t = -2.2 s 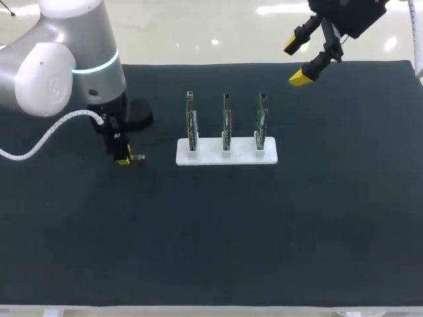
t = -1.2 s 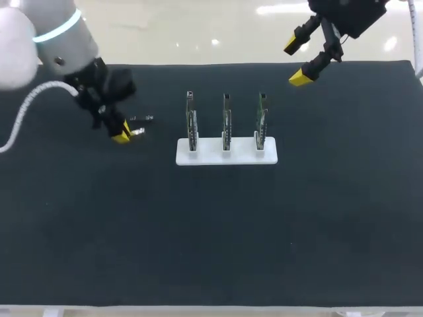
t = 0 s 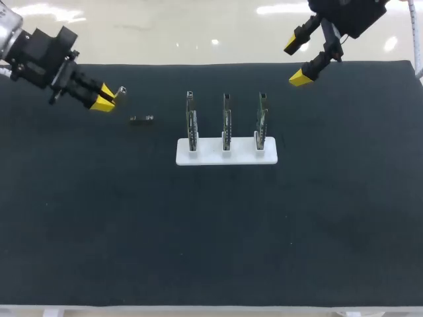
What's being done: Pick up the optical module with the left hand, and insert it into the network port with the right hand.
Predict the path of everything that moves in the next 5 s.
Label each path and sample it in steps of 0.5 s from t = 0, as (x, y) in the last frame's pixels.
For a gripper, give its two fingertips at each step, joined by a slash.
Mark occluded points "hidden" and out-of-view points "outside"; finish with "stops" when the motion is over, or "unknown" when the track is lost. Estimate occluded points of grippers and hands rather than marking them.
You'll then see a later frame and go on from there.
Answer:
small metal optical module: (116, 96) (127, 93) (139, 89) (161, 84) (175, 83) stops
robot's left gripper: (115, 98)/(111, 111) (121, 93)/(116, 106) (142, 93)/(139, 106) (164, 87)/(161, 100) (178, 86)/(176, 99) (182, 87)/(179, 100) stops
robot's right gripper: (294, 82)/(289, 54) (294, 82)/(289, 54) (294, 82)/(289, 54) (294, 82)/(289, 54) (294, 82)/(289, 54) (294, 82)/(289, 54) (287, 80)/(282, 52) (240, 65)/(241, 39) (198, 68)/(205, 41) (178, 76)/(186, 48) (177, 88)/(184, 62)

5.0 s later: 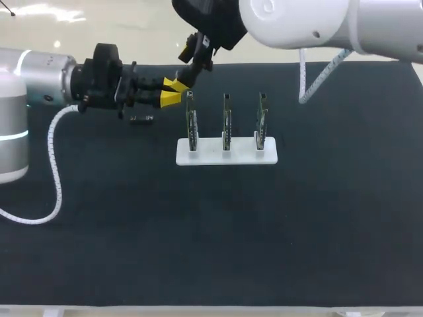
small metal optical module: (178, 84) (178, 85) (178, 85) (178, 85) (177, 84) (177, 83) (181, 81) (194, 76) (208, 76) (216, 78) (220, 79)
robot's left gripper: (182, 87)/(179, 100) (182, 87)/(179, 100) (182, 87)/(179, 100) (182, 82)/(179, 104) (176, 80)/(171, 111) (141, 78)/(135, 110) (126, 78)/(116, 108) stops
robot's right gripper: (177, 88)/(184, 62) (178, 84)/(182, 72) (179, 83)/(181, 75) (179, 82)/(180, 77) (180, 81)/(181, 77) (180, 79)/(181, 74) (177, 77)/(178, 73) (190, 70)/(191, 65) (210, 69)/(210, 65) (217, 71)/(217, 67) (222, 73)/(222, 69)

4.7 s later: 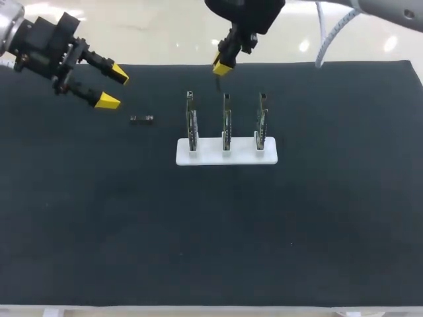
small metal optical module: (217, 79) (222, 79) (223, 83) (226, 85) (227, 85) (227, 85) (227, 85) (227, 86) (227, 88) (227, 91) (227, 101)
robot's right gripper: (218, 72)/(218, 68) (223, 74)/(223, 70) (225, 77)/(224, 73) (227, 80)/(227, 76) (229, 79)/(229, 75) (228, 79)/(228, 75) (228, 79)/(228, 75) (228, 80)/(228, 76) (230, 80)/(230, 76) (230, 82)/(229, 77) (230, 82)/(229, 72)

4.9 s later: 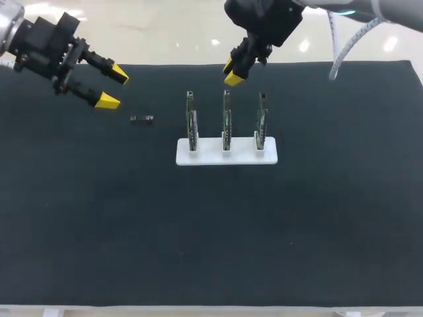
robot's right gripper: (229, 82)/(229, 75) (229, 83)/(228, 71) (226, 85)/(226, 85) (227, 90)/(227, 90) (228, 93)/(228, 93) (230, 89)/(230, 89) (249, 77)/(249, 77) (276, 72)/(276, 72) (285, 74)/(284, 70) (286, 84)/(284, 62) (286, 87)/(283, 59)

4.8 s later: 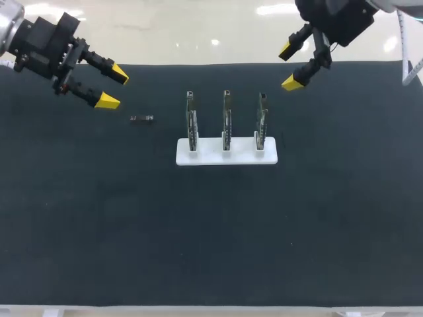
small metal optical module: (141, 120) (141, 120) (141, 120) (141, 120) (141, 120) (141, 119) (141, 119) (141, 118) (139, 110) (125, 89) (106, 68)
robot's left gripper: (127, 78)/(116, 108) (111, 86)/(101, 115) (115, 90)/(108, 117) (126, 94)/(121, 120) (131, 99)/(127, 124) (135, 103)/(132, 128) (134, 107)/(131, 127) (135, 114)/(134, 125) (134, 107)/(133, 117) (121, 87)/(117, 97) (105, 68)/(98, 78)

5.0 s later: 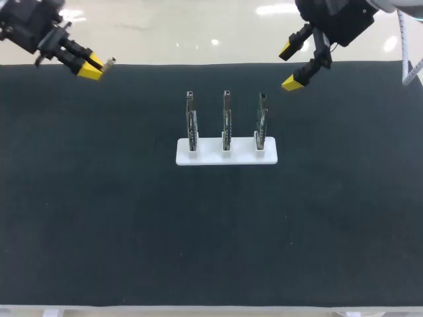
small metal optical module: (106, 68) (111, 65) (115, 61) (119, 58) (157, 61) (185, 64) (198, 66) (204, 69) stops
robot's left gripper: (105, 68)/(98, 78) (90, 58)/(83, 69) (88, 58)/(82, 71) (125, 60)/(120, 73) (168, 63)/(165, 76) (188, 65)/(187, 77) (200, 68)/(198, 80) (207, 72)/(205, 84) stops
robot's right gripper: (286, 87)/(283, 59) (286, 87)/(283, 59) (286, 87)/(283, 59) (286, 87)/(283, 59) (286, 87)/(283, 59) (286, 87)/(283, 59) (286, 87)/(283, 59) (286, 87)/(283, 59) (287, 87)/(283, 59) (257, 81)/(256, 55) (225, 76)/(230, 49)

